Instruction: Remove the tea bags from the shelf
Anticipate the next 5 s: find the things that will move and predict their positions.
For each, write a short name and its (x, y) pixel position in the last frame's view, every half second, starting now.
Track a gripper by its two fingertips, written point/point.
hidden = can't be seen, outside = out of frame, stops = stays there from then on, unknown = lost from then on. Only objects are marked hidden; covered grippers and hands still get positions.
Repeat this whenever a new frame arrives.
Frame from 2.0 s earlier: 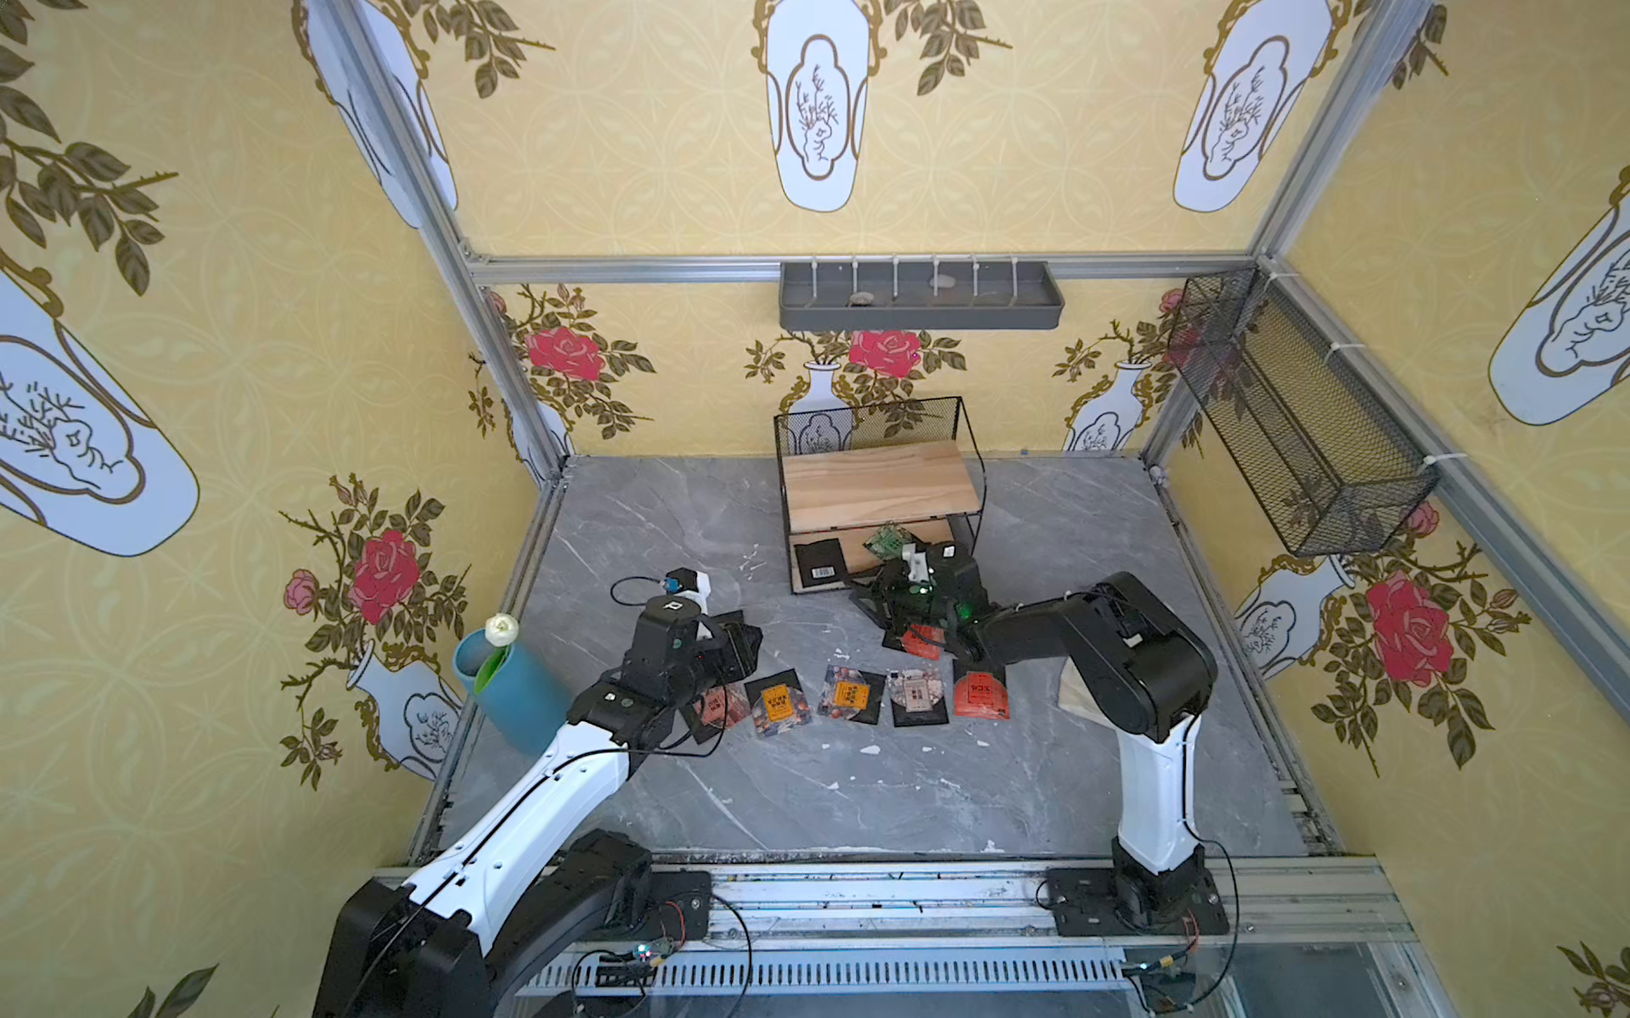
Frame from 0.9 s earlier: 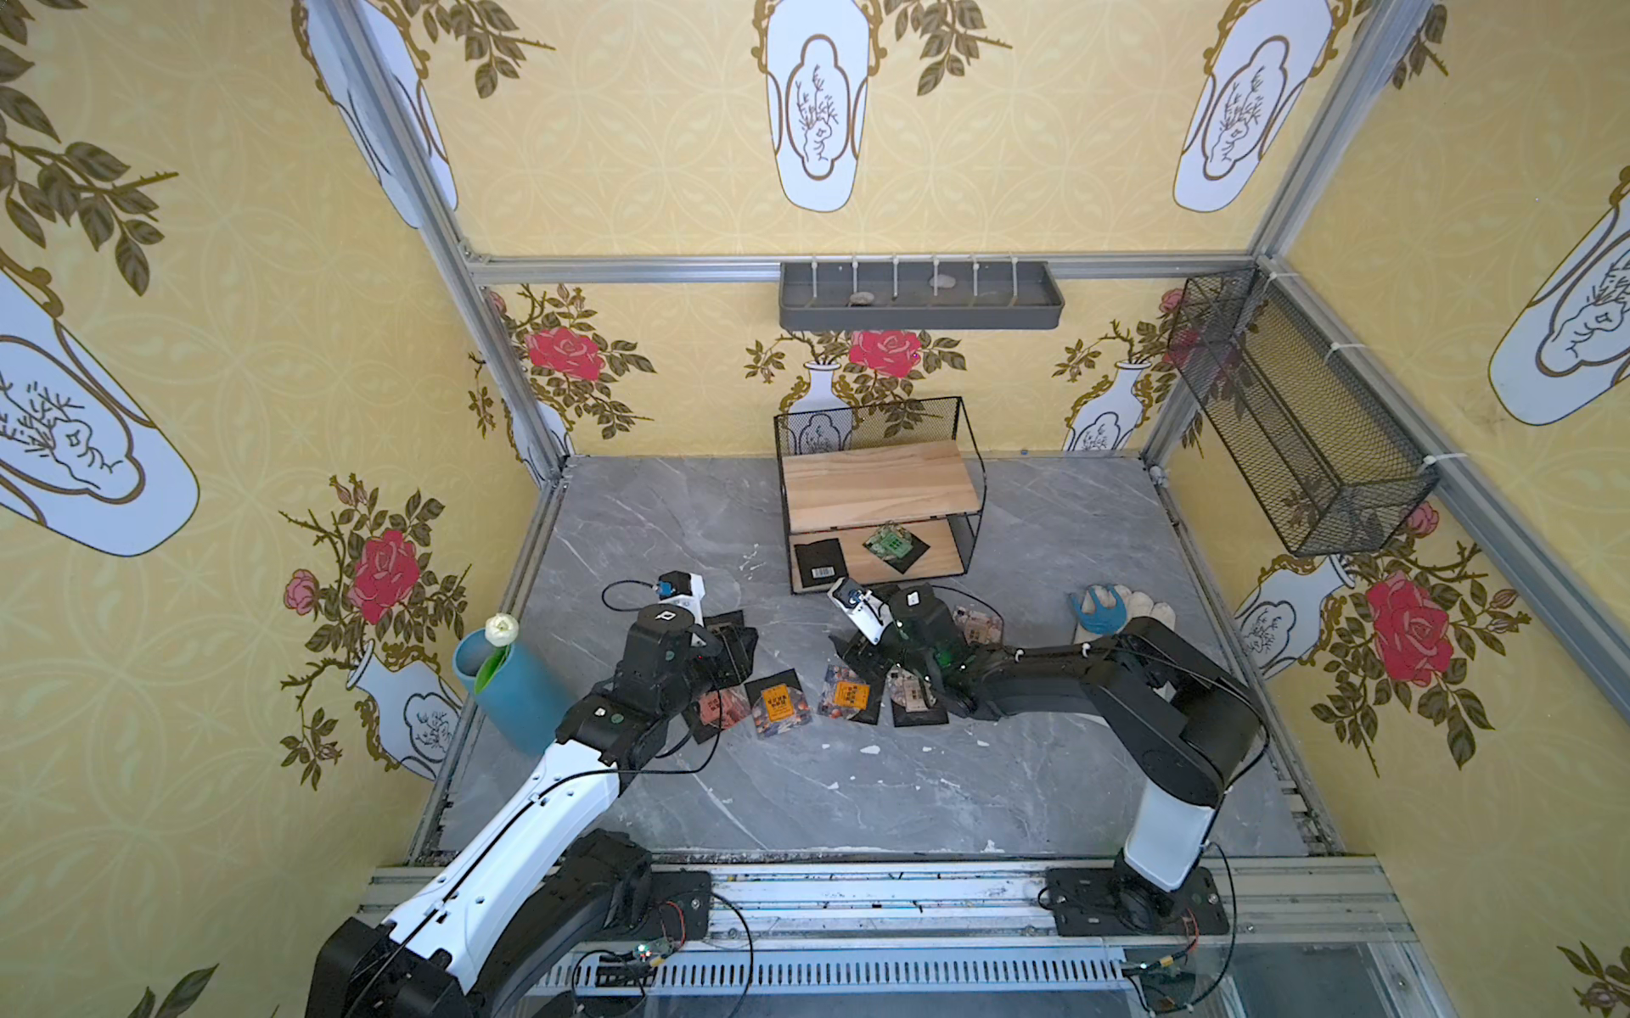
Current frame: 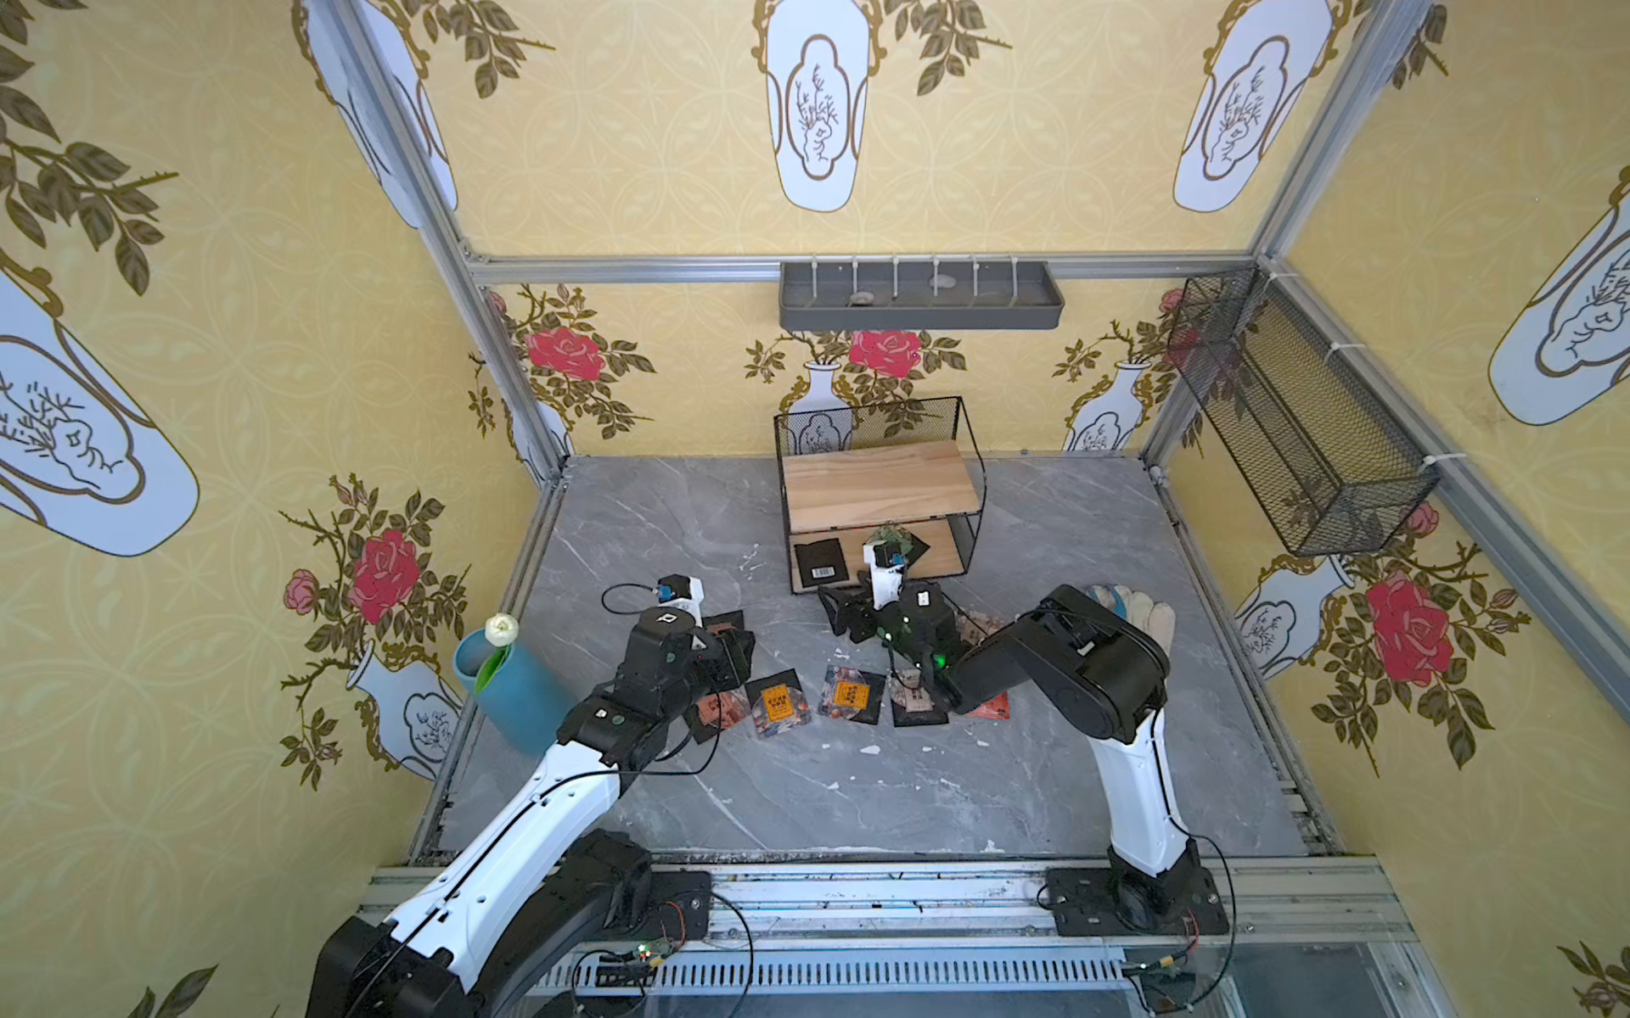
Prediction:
robot's right gripper: (821, 588)/(859, 574) (811, 577)/(851, 565) (808, 572)/(847, 562) (802, 571)/(841, 563) (817, 568)/(836, 565) (828, 590)/(833, 589) (823, 586)/(848, 581) (830, 588)/(850, 593) (824, 589)/(838, 596) (822, 583)/(831, 589) (823, 580)/(825, 582)

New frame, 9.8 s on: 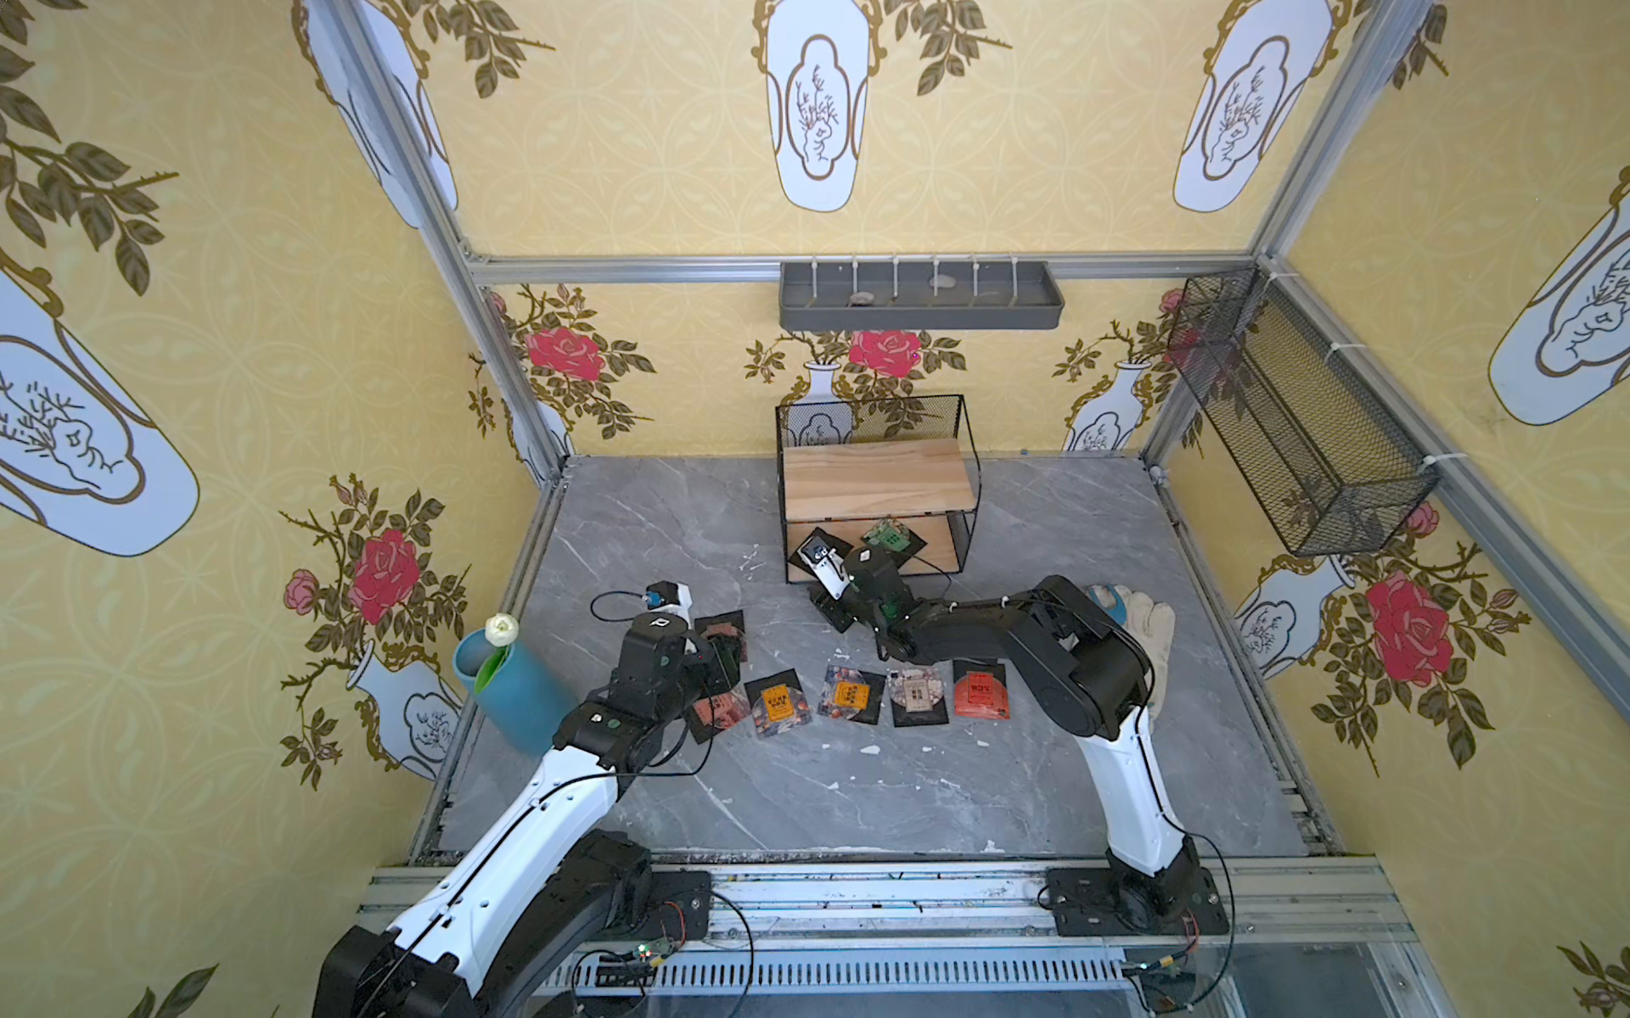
black-backed green tea bag: (818, 552) (818, 552) (818, 552) (818, 552) (818, 552) (818, 552) (818, 552) (819, 553) (823, 555) (828, 575) (836, 589)
robot's right gripper: (811, 588)/(832, 567) (815, 588)/(836, 567) (819, 581)/(832, 568) (822, 577)/(824, 575) (828, 585)/(828, 584) (818, 597)/(834, 579) (820, 584)/(837, 564) (823, 575)/(826, 572) (828, 581)/(829, 580) (837, 608)/(837, 607) (843, 602)/(843, 601)

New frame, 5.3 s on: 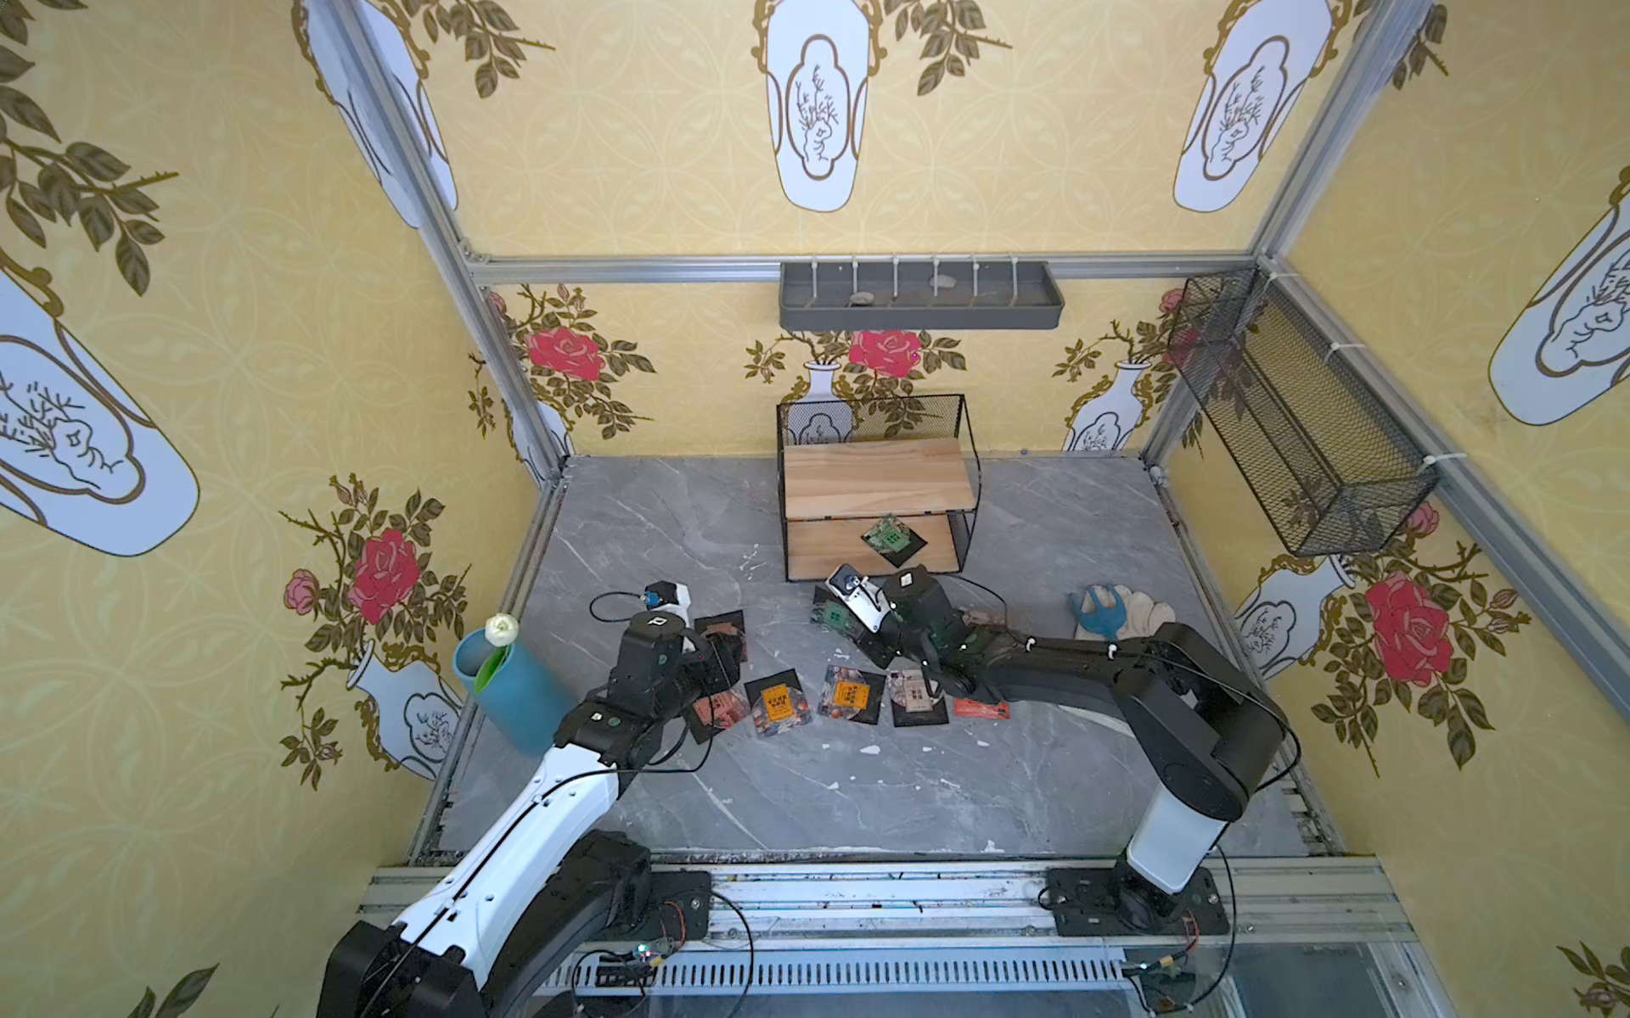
robot's left gripper: (712, 650)/(738, 641) (713, 647)/(739, 639) (713, 647)/(739, 639) (713, 647)/(739, 638) (734, 639)/(771, 633) (831, 619)/(870, 651) (868, 566)/(893, 607) (876, 541)/(901, 585) (883, 545)/(903, 589) (887, 553)/(909, 597) (890, 558)/(915, 598)
robot's right gripper: (852, 611)/(852, 610) (866, 600)/(867, 599) (871, 608)/(872, 607) (873, 605)/(880, 601) (875, 590)/(897, 577) (950, 612)/(989, 604) (1005, 610)/(1047, 611) (1019, 611)/(1060, 616) stops

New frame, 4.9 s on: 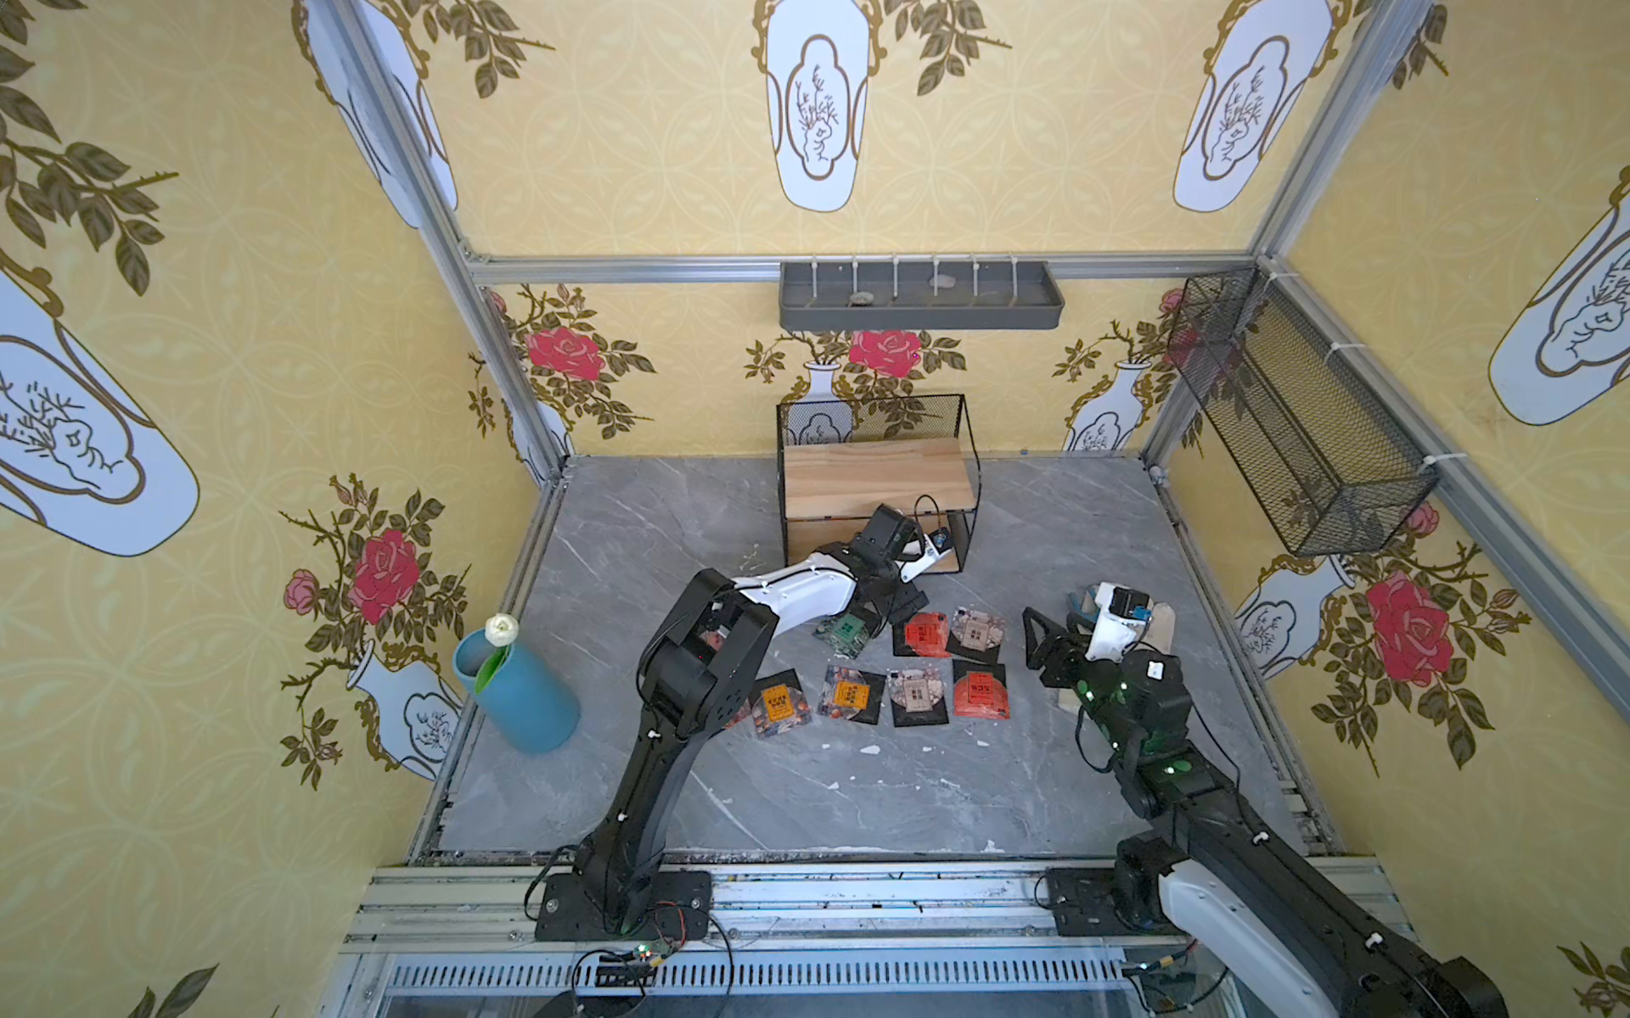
robot's left gripper: (891, 554)/(917, 598) (877, 560)/(907, 600) (827, 582)/(872, 614) (779, 610)/(829, 637) (764, 610)/(817, 632) (711, 524)/(767, 522) (716, 472)/(765, 469) (738, 458)/(775, 459) (757, 459)/(771, 459) (765, 462)/(770, 463) (771, 468)/(771, 468)
robot's right gripper: (1027, 612)/(1067, 617) (1011, 615)/(1049, 624) (932, 580)/(953, 597) (899, 550)/(905, 568) (903, 556)/(907, 566) (909, 543)/(918, 557) (874, 564)/(901, 567) (868, 558)/(893, 556) (877, 546)/(885, 547) (877, 539)/(885, 541) (859, 541)/(865, 542)

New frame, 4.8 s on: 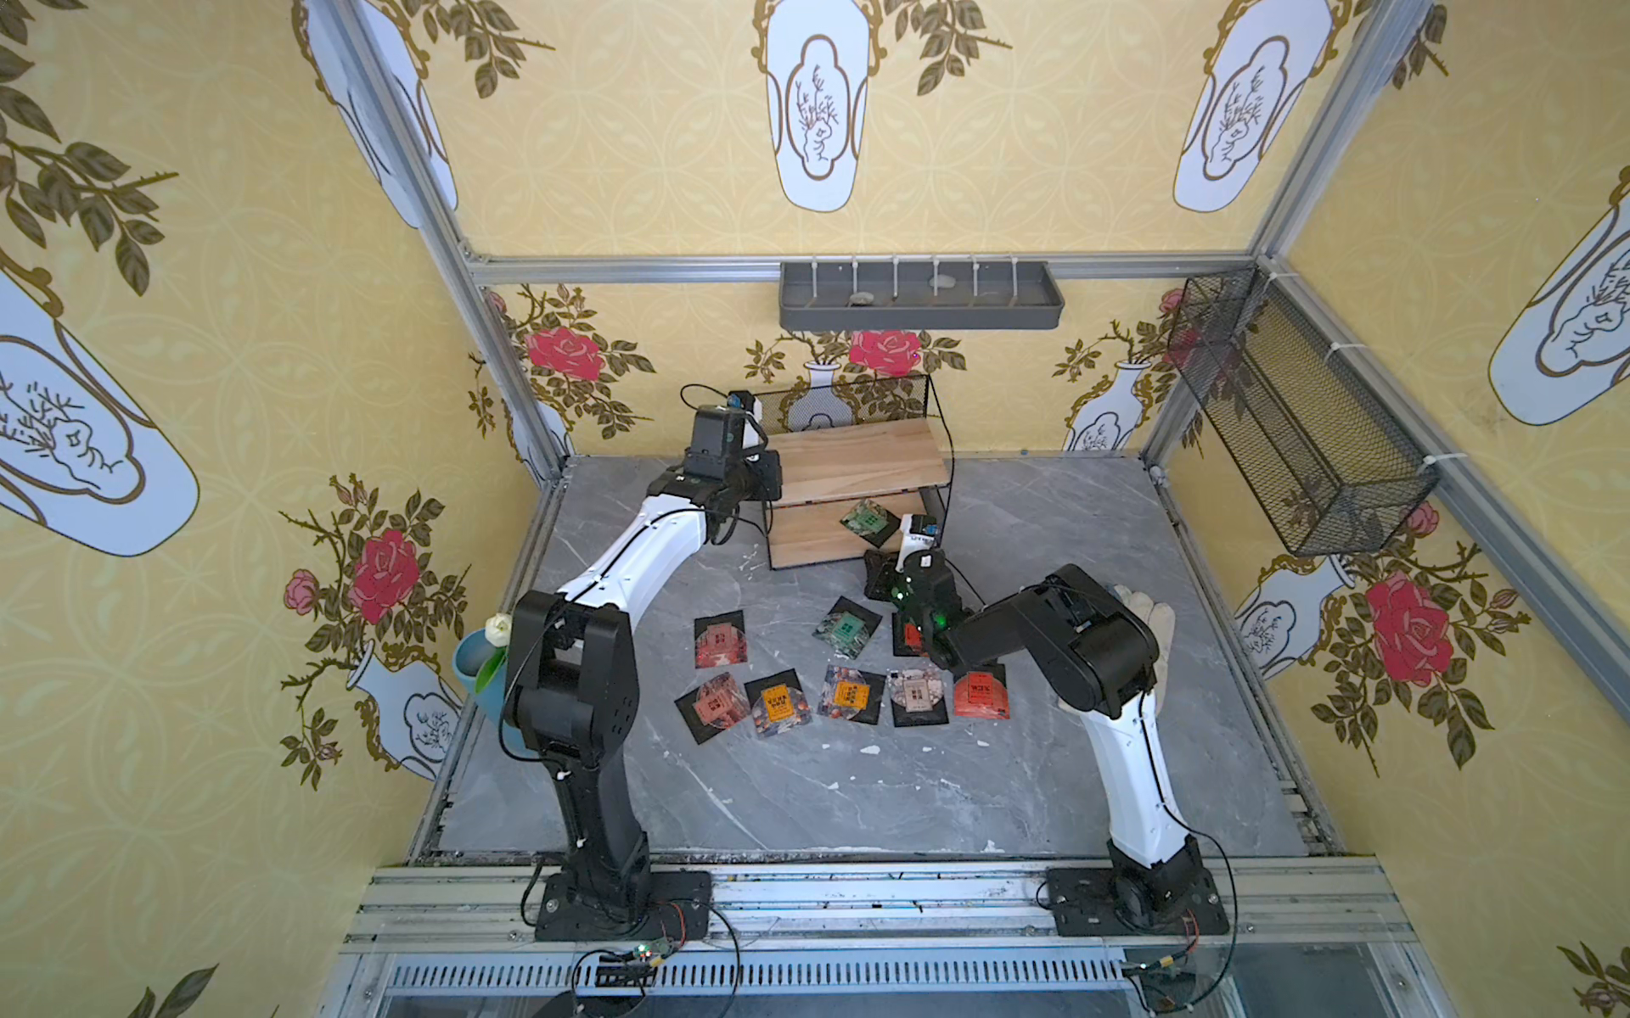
green tea bag: (868, 522) (868, 522) (866, 524) (860, 534) (860, 540) (862, 544) (863, 547) (863, 545) (871, 553) (859, 570) (825, 584)
robot's right gripper: (866, 552)/(873, 554) (862, 525)/(867, 527) (869, 530)/(873, 532) (863, 546)/(866, 547) (862, 547)/(875, 553) (887, 554)/(905, 565) (875, 560)/(885, 571) (880, 554)/(880, 555) (888, 562)/(888, 562) (880, 572)/(881, 573) (842, 585)/(842, 586)

